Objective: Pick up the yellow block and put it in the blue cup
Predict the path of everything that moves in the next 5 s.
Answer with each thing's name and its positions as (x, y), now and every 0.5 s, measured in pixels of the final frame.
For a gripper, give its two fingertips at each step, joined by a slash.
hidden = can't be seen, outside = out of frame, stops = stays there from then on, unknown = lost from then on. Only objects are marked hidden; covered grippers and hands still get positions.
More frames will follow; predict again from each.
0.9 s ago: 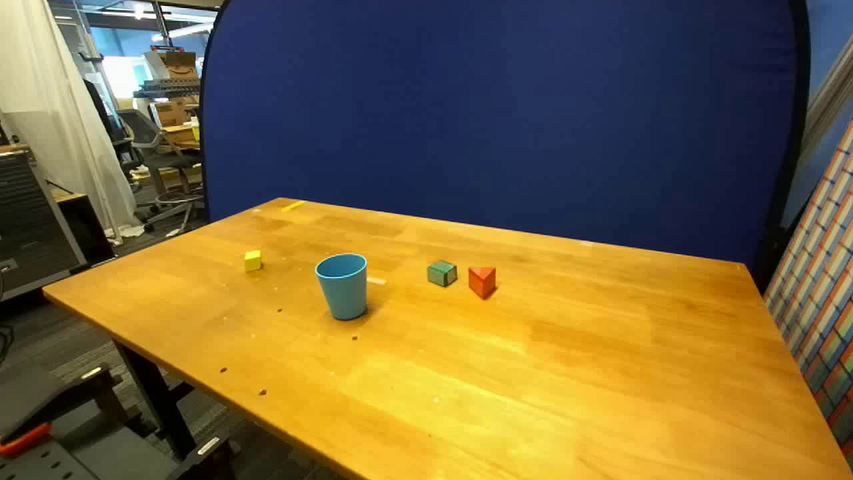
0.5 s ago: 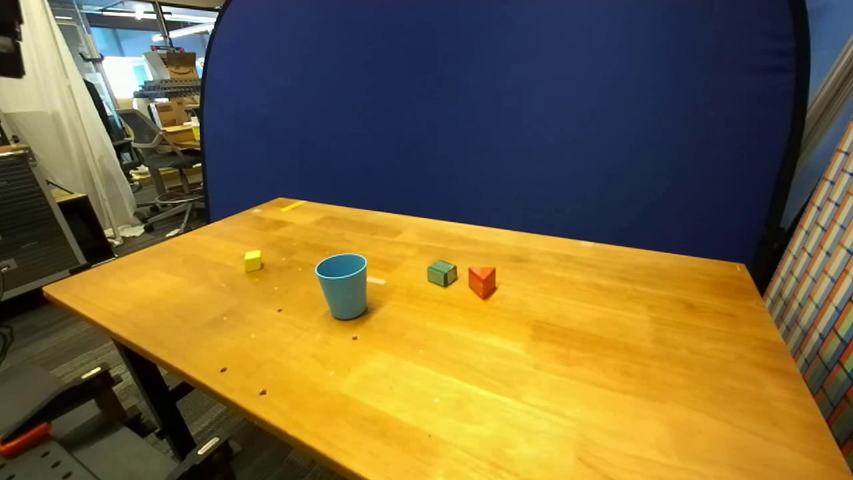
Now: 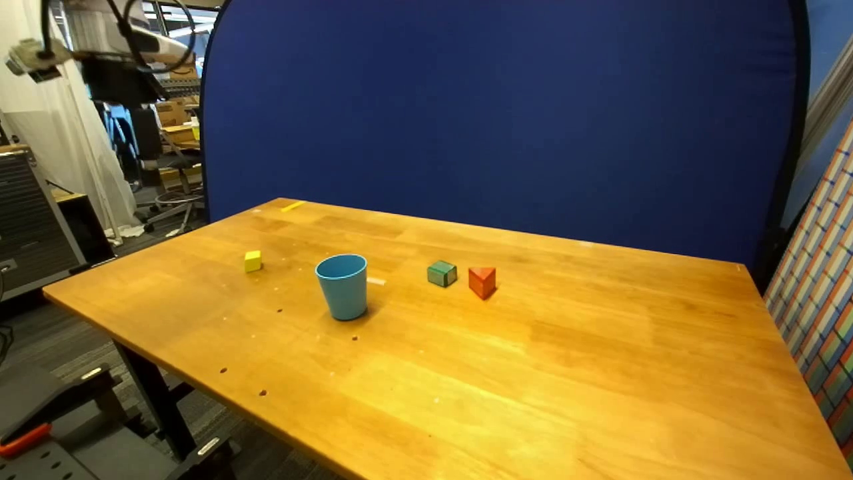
yellow block: (253, 261) (253, 261) (253, 261) (253, 261) (257, 260) (263, 259) (263, 259) (263, 259) (266, 255) (275, 245) (283, 235)
gripper: (153, 185)/(136, 180) (226, 231)/(202, 225) (249, 245)/(226, 239) (259, 260)/(238, 254) (253, 272)/(246, 270) (278, 250)/(276, 249) (276, 219)/(265, 216) (249, 232)/(228, 223) (261, 261)/(238, 251) (271, 268)/(250, 260) (282, 251)/(272, 248)

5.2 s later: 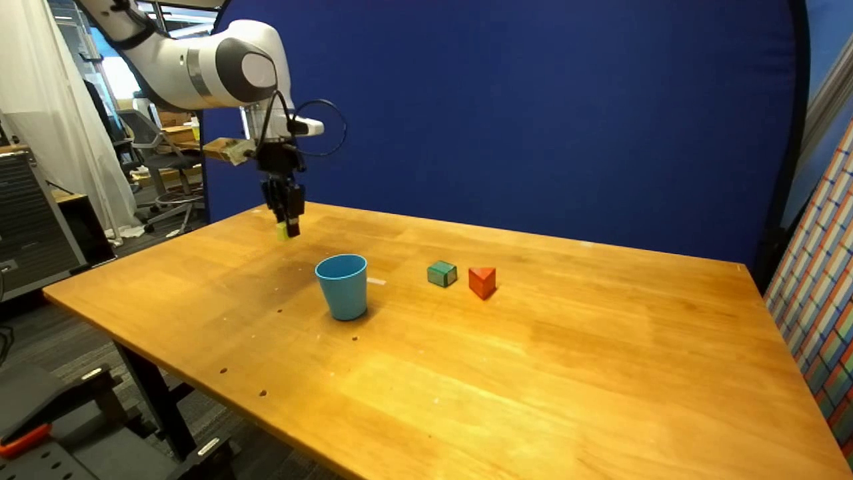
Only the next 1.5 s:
yellow block: (287, 231) (297, 236) (308, 241) (315, 244)
gripper: (295, 235)/(286, 232) (300, 220)/(295, 217) (316, 236)/(313, 232) (326, 255)/(322, 249)

